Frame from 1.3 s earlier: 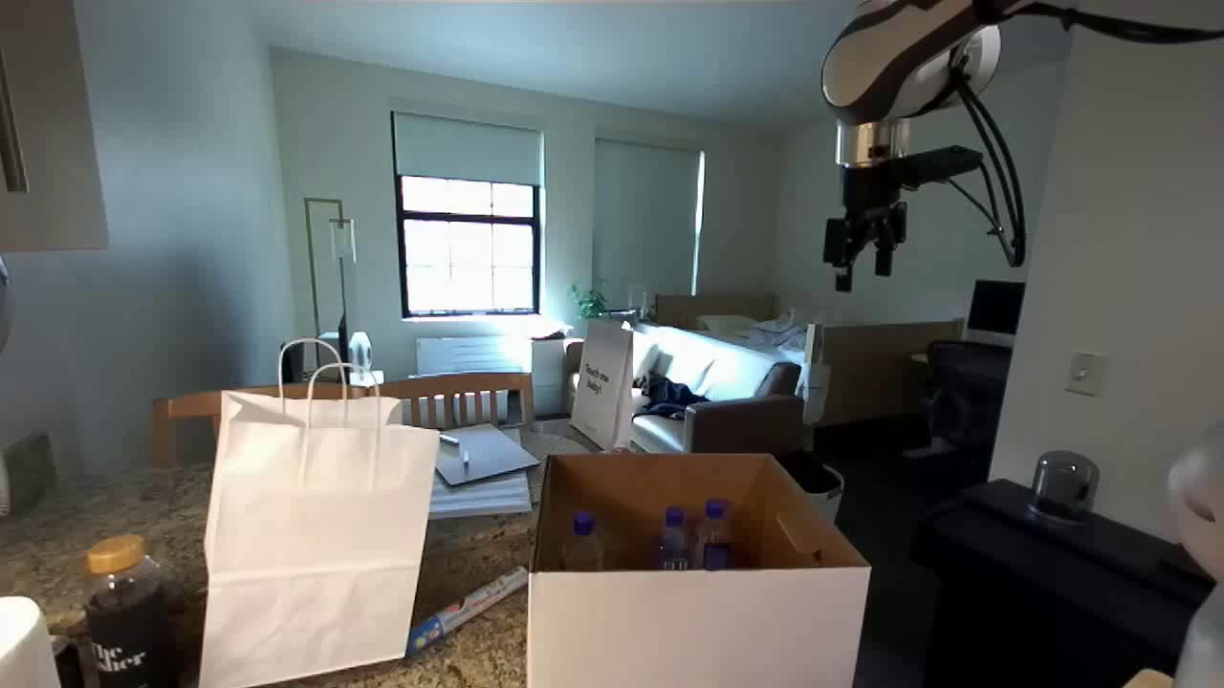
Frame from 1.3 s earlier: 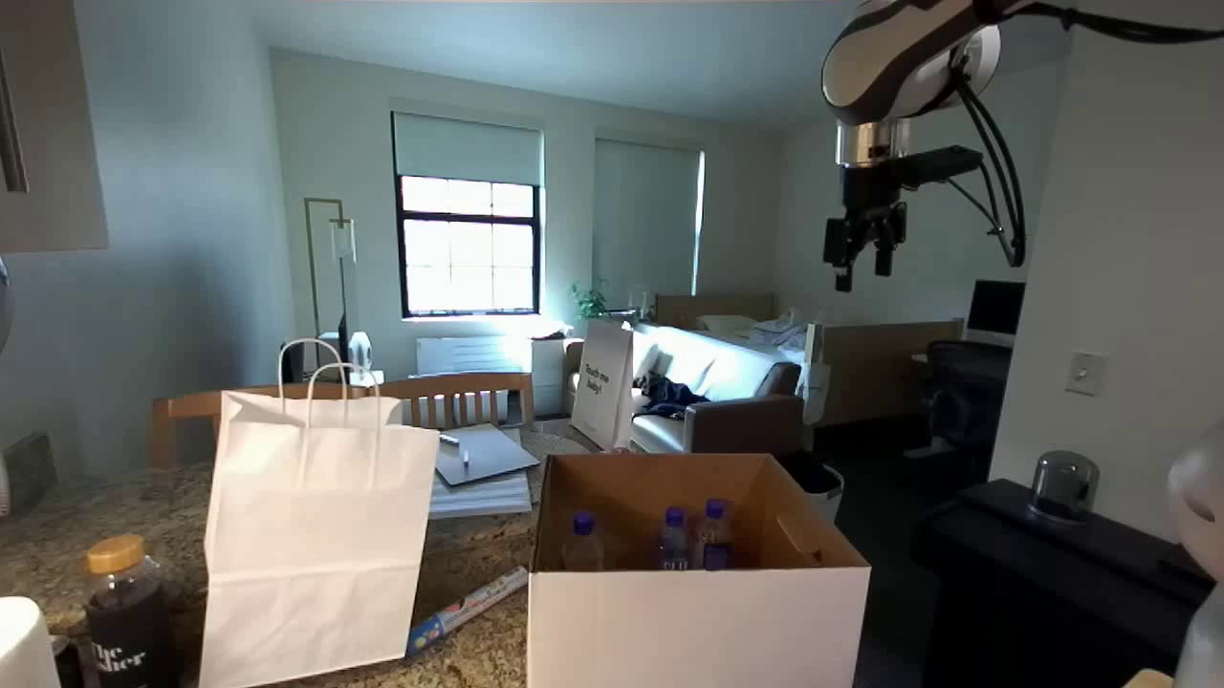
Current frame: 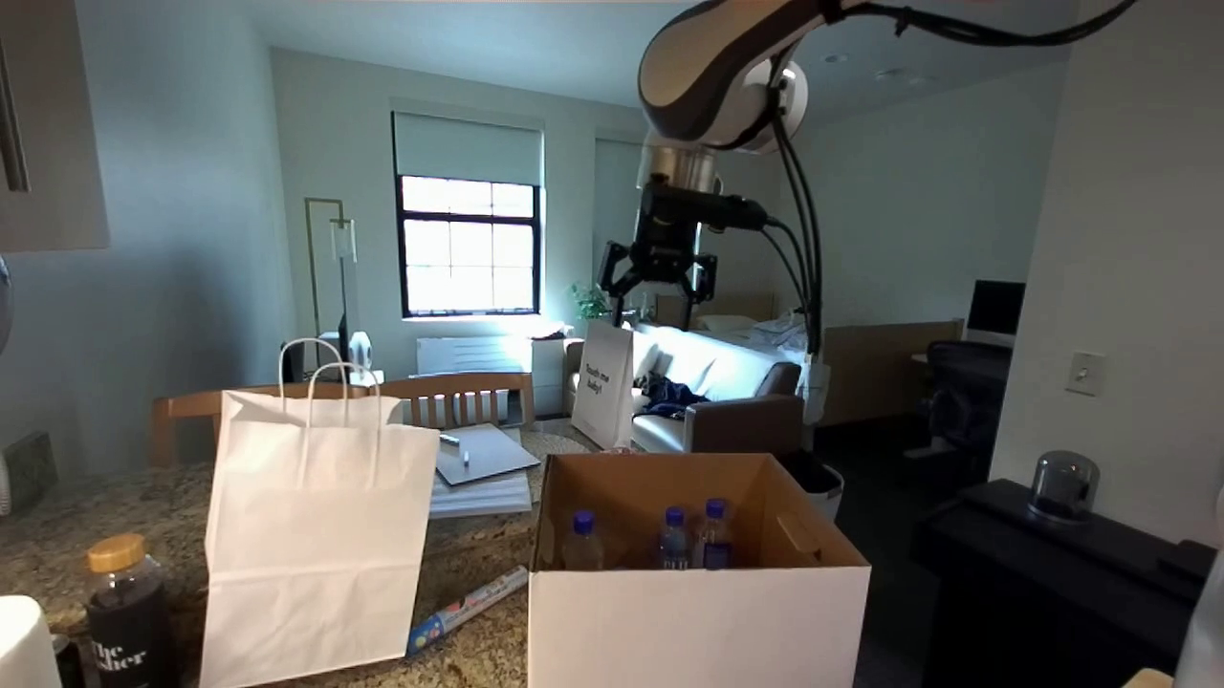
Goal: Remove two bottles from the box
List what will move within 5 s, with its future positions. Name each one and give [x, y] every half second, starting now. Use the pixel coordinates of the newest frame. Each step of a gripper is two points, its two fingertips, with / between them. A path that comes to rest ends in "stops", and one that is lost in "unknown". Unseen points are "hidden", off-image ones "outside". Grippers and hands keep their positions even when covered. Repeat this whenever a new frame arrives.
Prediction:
blue-capped water bottle: [581, 575] [581, 575] [581, 575] [581, 575] [581, 575] [581, 575] [581, 575] [583, 576] [588, 578] [593, 579] [603, 553]
gripper: [681, 330]/[620, 325] [636, 367]/[573, 365] [638, 441]/[576, 438] [633, 488]/[573, 484] [632, 509]/[573, 506] [624, 513]/[566, 509] [614, 513]/[556, 510] [599, 513]/[560, 510] [609, 527]/[585, 524] [613, 534]/[586, 528] [601, 527]/[581, 521]

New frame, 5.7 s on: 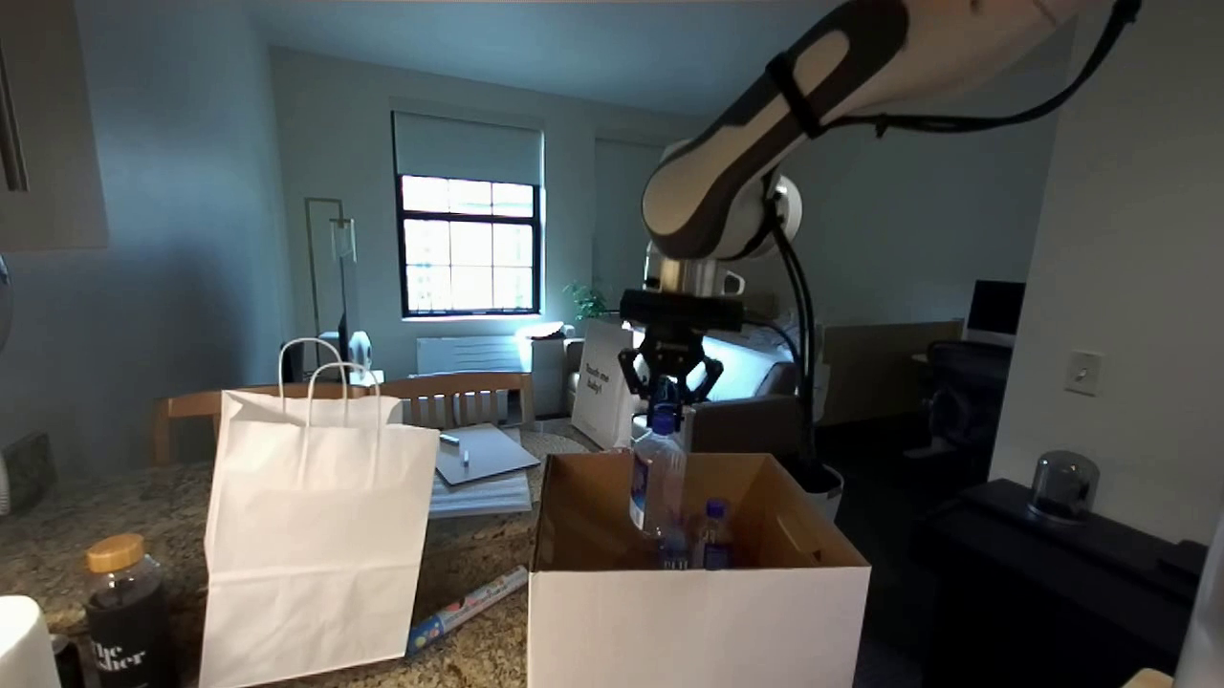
blue-capped water bottle: [658, 474] [658, 347] [570, 271] [489, 368] [448, 455] [409, 542] [371, 629] [394, 681] [388, 684] stops
gripper: [674, 432]/[651, 429] [679, 285]/[652, 286] [595, 201]/[566, 200] [509, 288]/[480, 291] [424, 397]/[393, 407] [411, 503]/[380, 518] [394, 549]/[363, 561] [410, 647]/[378, 665] outside [416, 667]/outside [421, 580]/[328, 627]

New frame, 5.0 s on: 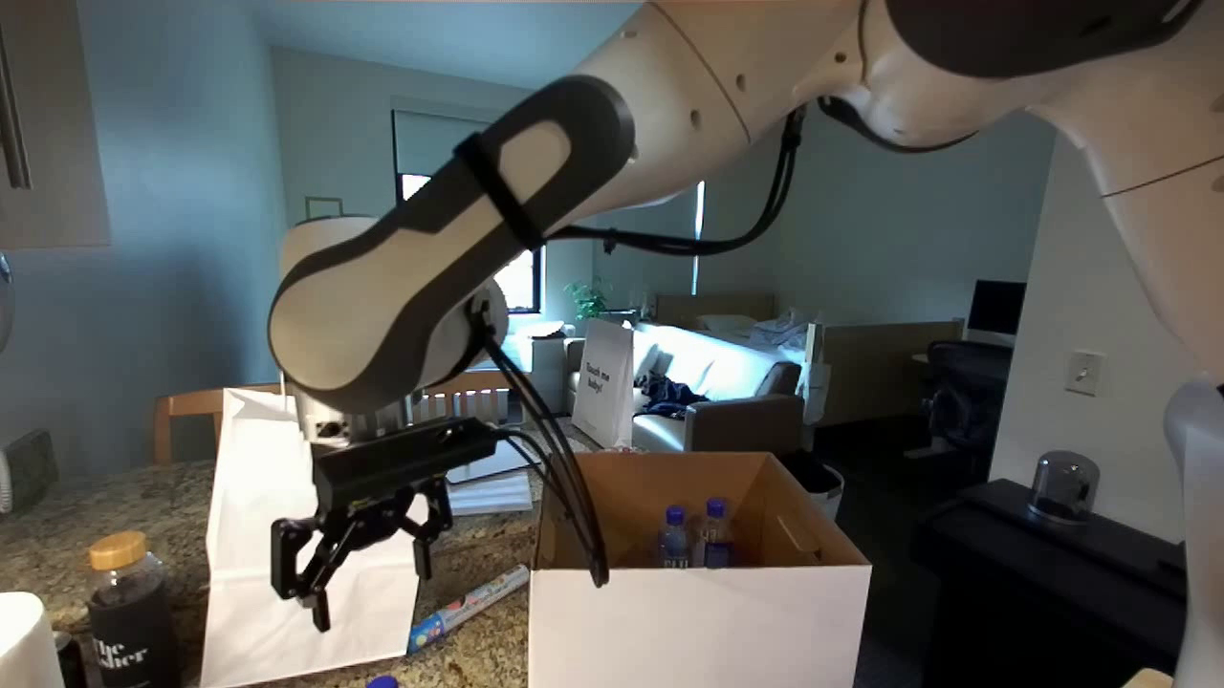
gripper: [421, 580]/[328, 627] [560, 414]/[492, 440] [669, 341]/[610, 344] [702, 378]/[647, 368] [689, 407]/[633, 398] [686, 446]/[630, 448] [682, 487]/[629, 490] [695, 501]/[644, 501] [686, 512]/[636, 509] [674, 522]/[644, 520] [675, 531]/[656, 529]

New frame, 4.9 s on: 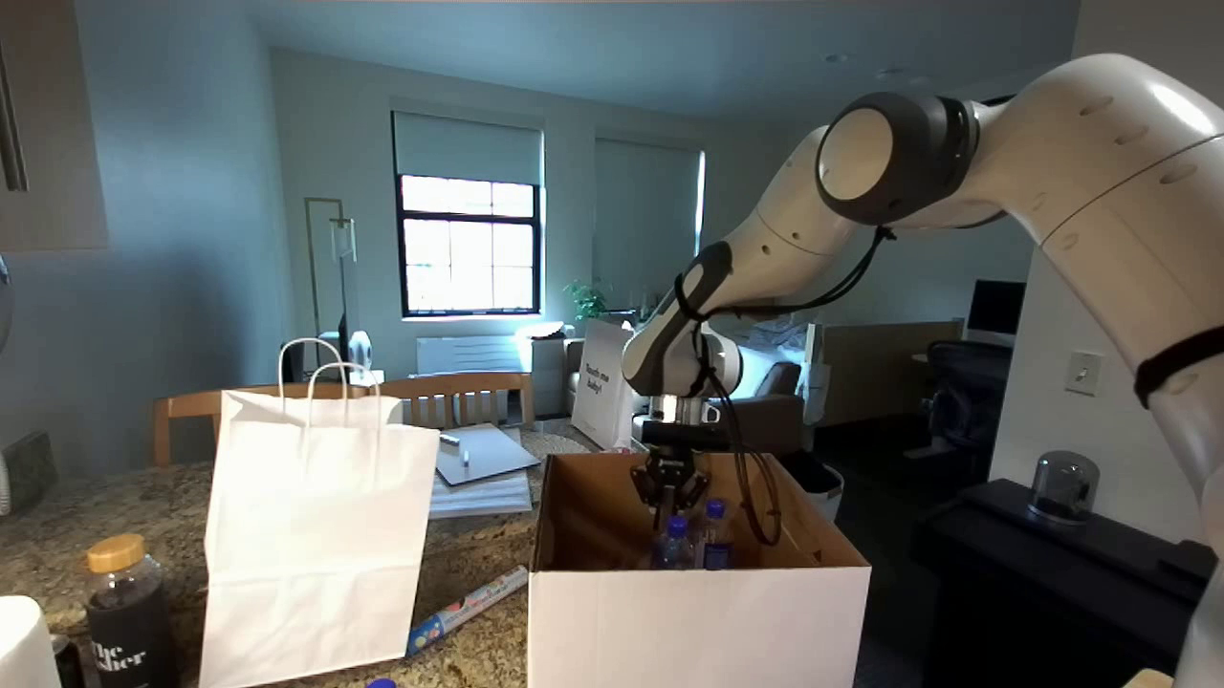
blue-capped water bottle: [671, 570] [677, 573] [683, 566] [681, 566] [680, 567] [678, 568] [677, 570] [678, 570] [684, 553] [698, 511] [698, 466]
gripper: [672, 531]/[657, 529] [693, 535]/[656, 531] [711, 534]/[658, 529] [697, 534]/[669, 530] [686, 533]/[683, 532] [697, 530]/[676, 527] [705, 523]/[660, 516] [691, 521]/[667, 518] [688, 522]/[669, 519] [698, 486]/[679, 483] [738, 397]/[717, 395]

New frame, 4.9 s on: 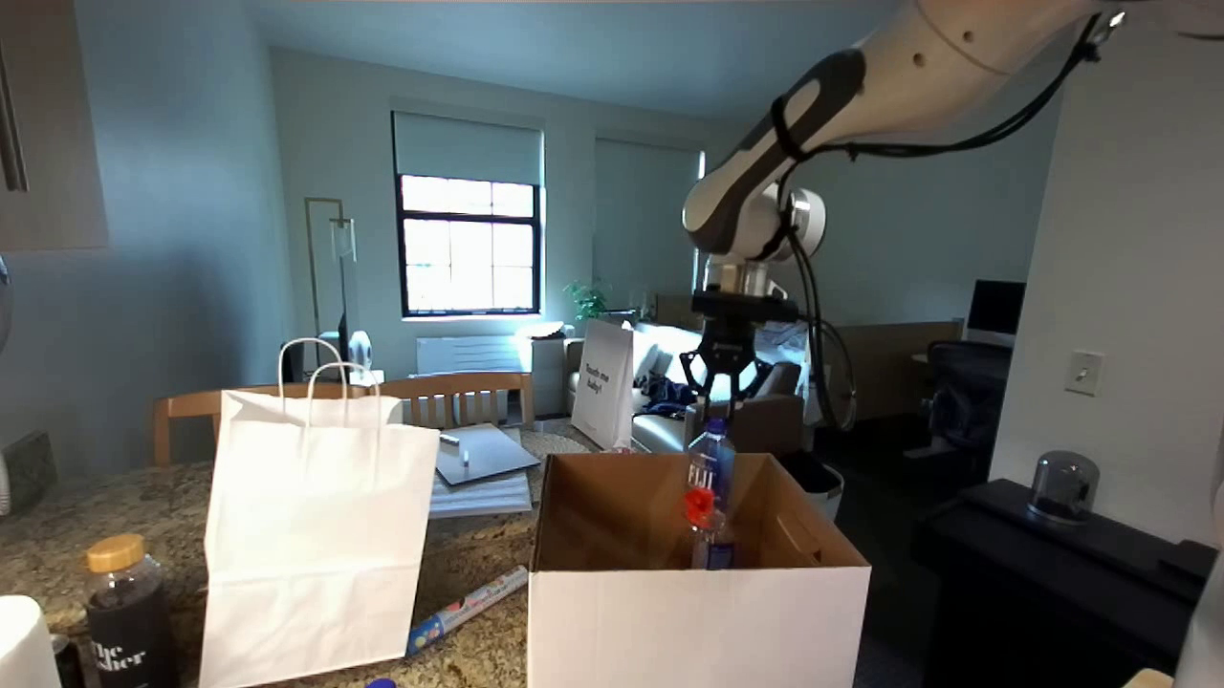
blue-capped water bottle: [708, 480] [672, 427] [636, 374] [600, 326] [564, 343] [527, 360] [495, 375] [472, 406] [411, 450] [319, 529] [227, 623]
gripper: [727, 426]/[707, 424] [747, 311]/[724, 310] [674, 266]/[650, 269] [606, 256]/[585, 263] [548, 259]/[530, 268] [505, 273]/[492, 281] [505, 295]/[494, 302] [485, 326]/[478, 332] [428, 346]/[429, 352] [307, 407]/[308, 419] [242, 506]/[240, 525]

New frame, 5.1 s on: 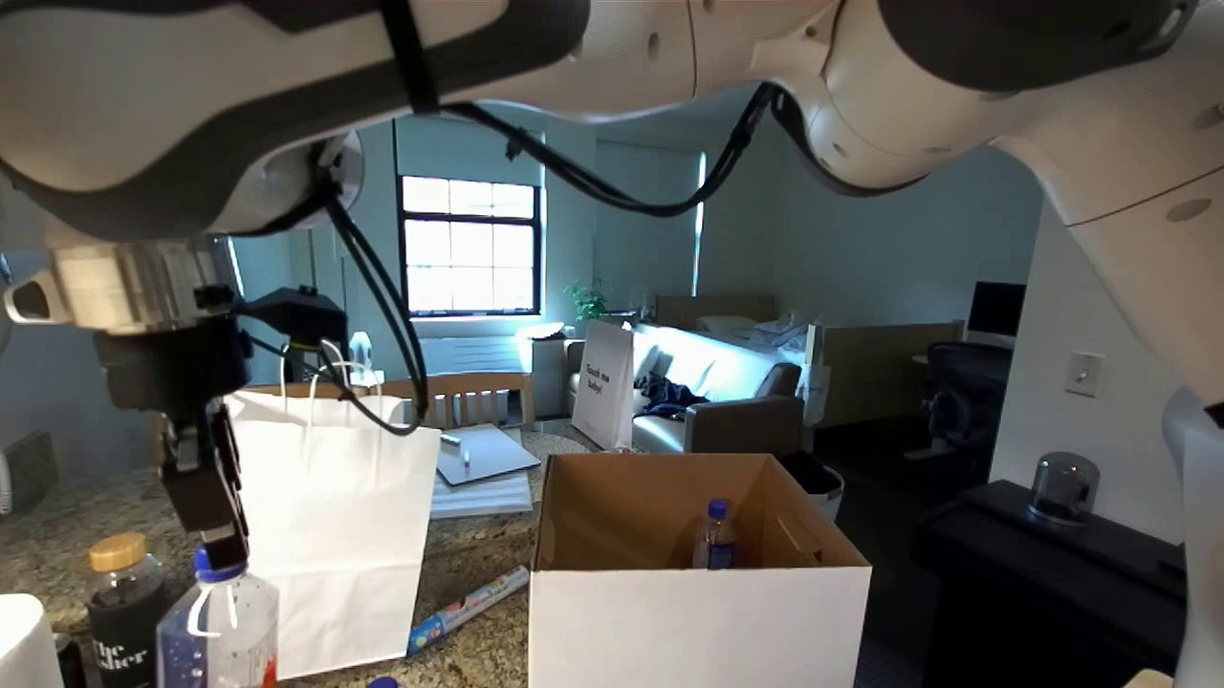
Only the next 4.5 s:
blue-capped water bottle: [218, 654] [249, 682] hidden hidden hidden hidden hidden hidden hidden hidden
gripper: [235, 537]/[233, 557] [260, 624]/[255, 645] outside [268, 681]/outside [269, 671]/outside [281, 612]/[259, 684] [333, 466]/[294, 518] [457, 369]/[408, 399] [605, 341]/[556, 352] [680, 347]/[622, 344]

